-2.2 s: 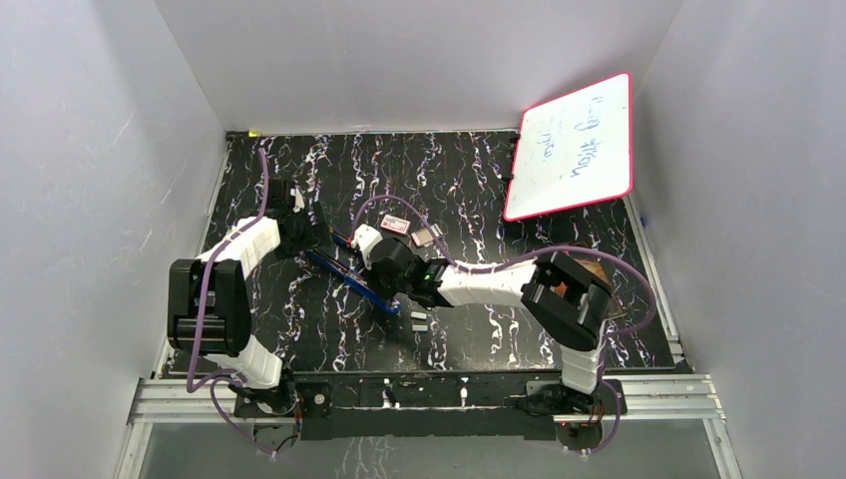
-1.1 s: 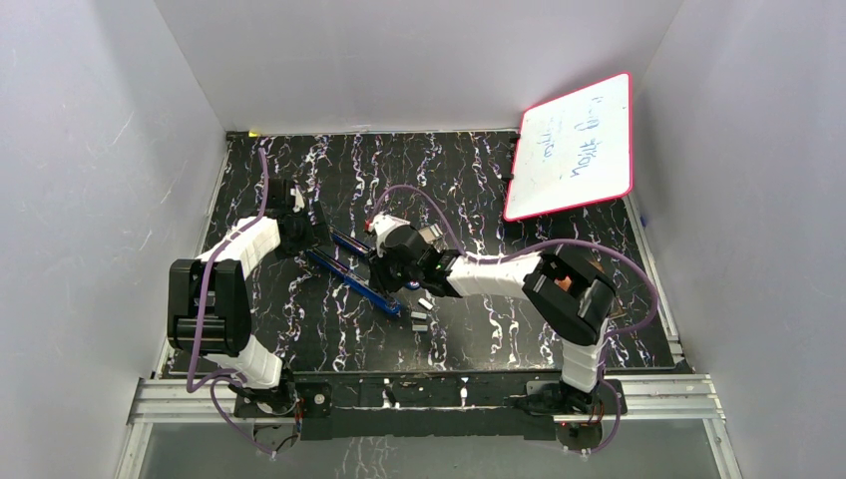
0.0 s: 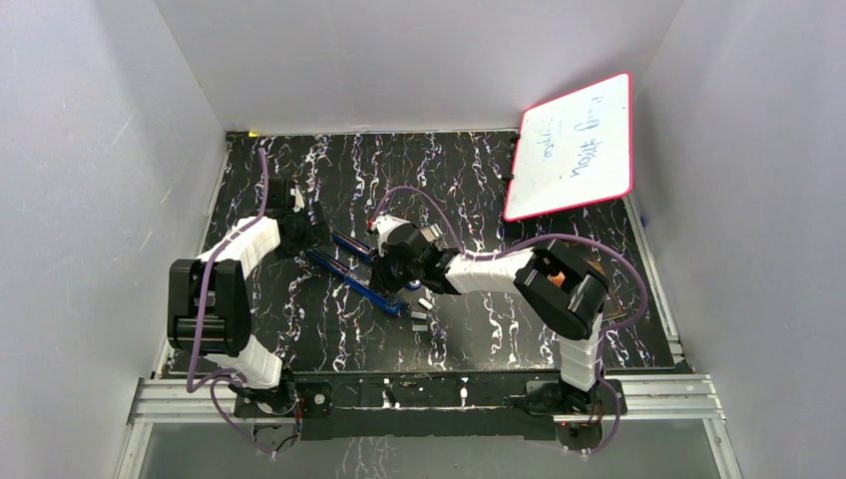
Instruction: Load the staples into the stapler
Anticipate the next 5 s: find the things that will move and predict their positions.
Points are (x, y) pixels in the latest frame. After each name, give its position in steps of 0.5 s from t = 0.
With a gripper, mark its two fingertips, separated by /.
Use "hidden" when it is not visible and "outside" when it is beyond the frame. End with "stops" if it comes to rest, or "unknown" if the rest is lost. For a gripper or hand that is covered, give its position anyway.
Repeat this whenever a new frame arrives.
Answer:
silver staple strip: hidden hidden hidden hidden hidden hidden hidden hidden (349, 312) (360, 296) (370, 281)
right gripper: (373, 291)/(378, 286) (375, 290)/(380, 285) (368, 304)/(371, 297) (359, 323)/(361, 315) (355, 336)/(357, 328) (352, 348)/(353, 340) (350, 338)/(351, 330) (349, 328)/(350, 321) (351, 316)/(353, 309) (361, 300)/(364, 294) (370, 285)/(374, 278)

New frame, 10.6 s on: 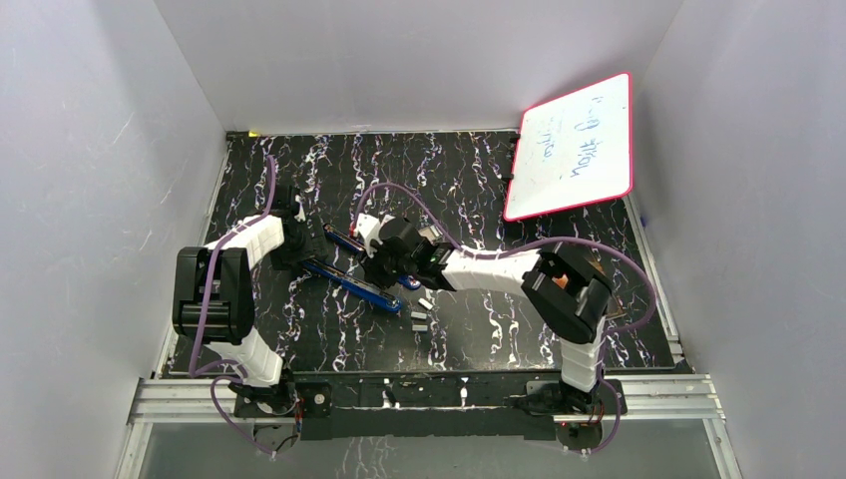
right gripper: (366, 281)/(370, 275) (367, 284)/(371, 279) (372, 288)/(375, 283) (378, 292)/(382, 286) (377, 290)/(380, 284) (367, 283)/(371, 278) (368, 288)/(372, 282) (375, 291)/(379, 286) (383, 293)/(387, 287) (401, 304)/(404, 297) (423, 327)/(425, 320)

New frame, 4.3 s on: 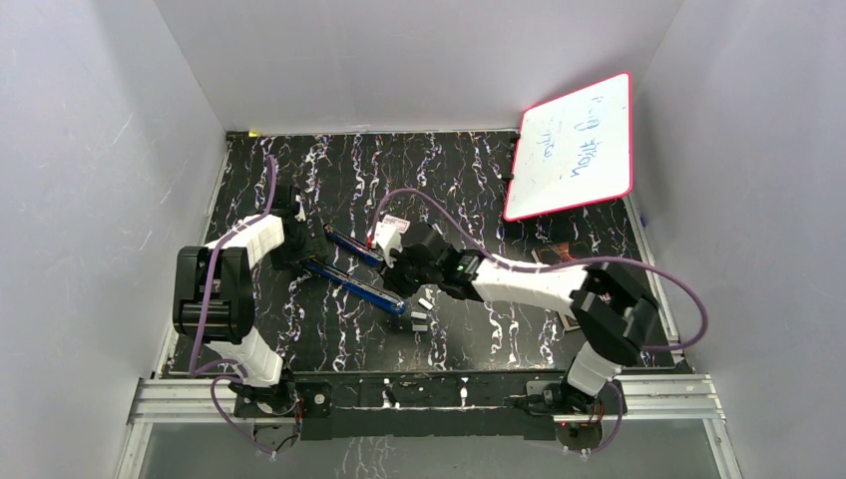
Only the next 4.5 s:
silver staple strip: (419, 328) (419, 328) (419, 328) (419, 328) (419, 328) (411, 322) (395, 305) (379, 290) (369, 285) (367, 286)
right gripper: (385, 290)/(389, 283) (419, 321)/(422, 315) (426, 333)/(428, 326) (423, 333)/(424, 326) (419, 333)/(421, 326) (412, 326)/(414, 319) (398, 310)/(400, 303) (380, 295)/(384, 288) (371, 288)/(375, 283) (368, 288)/(372, 283)

